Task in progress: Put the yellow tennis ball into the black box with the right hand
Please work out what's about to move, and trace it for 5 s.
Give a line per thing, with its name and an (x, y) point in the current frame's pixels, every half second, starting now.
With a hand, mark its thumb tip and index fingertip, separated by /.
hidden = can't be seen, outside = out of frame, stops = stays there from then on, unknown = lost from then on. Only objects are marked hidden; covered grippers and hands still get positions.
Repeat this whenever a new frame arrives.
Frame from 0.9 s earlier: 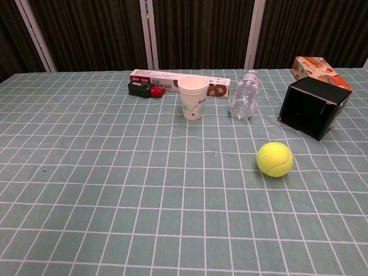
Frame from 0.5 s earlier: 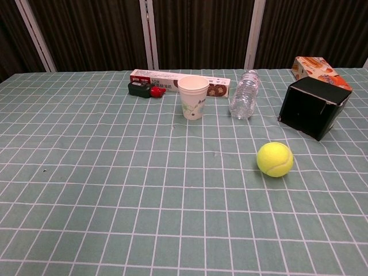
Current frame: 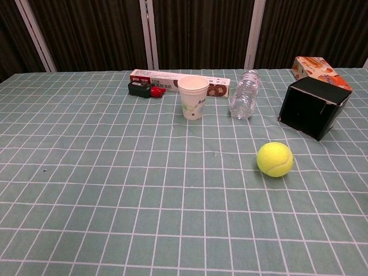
yellow tennis ball: (275, 159) (275, 159) (275, 159) (275, 159) (275, 159) (276, 150) (280, 135) (288, 122) (294, 114) (303, 113) (306, 112)
black five-fingered robot hand: outside (322, 235)/(304, 223) (306, 242)/(280, 219) (284, 231)/(259, 201) (269, 206)/(256, 184) (263, 175)/(258, 160) (271, 153)/(266, 142) (275, 140)/(273, 129) (281, 126)/(276, 117) (293, 115)/(283, 102) (296, 125)/(297, 111)

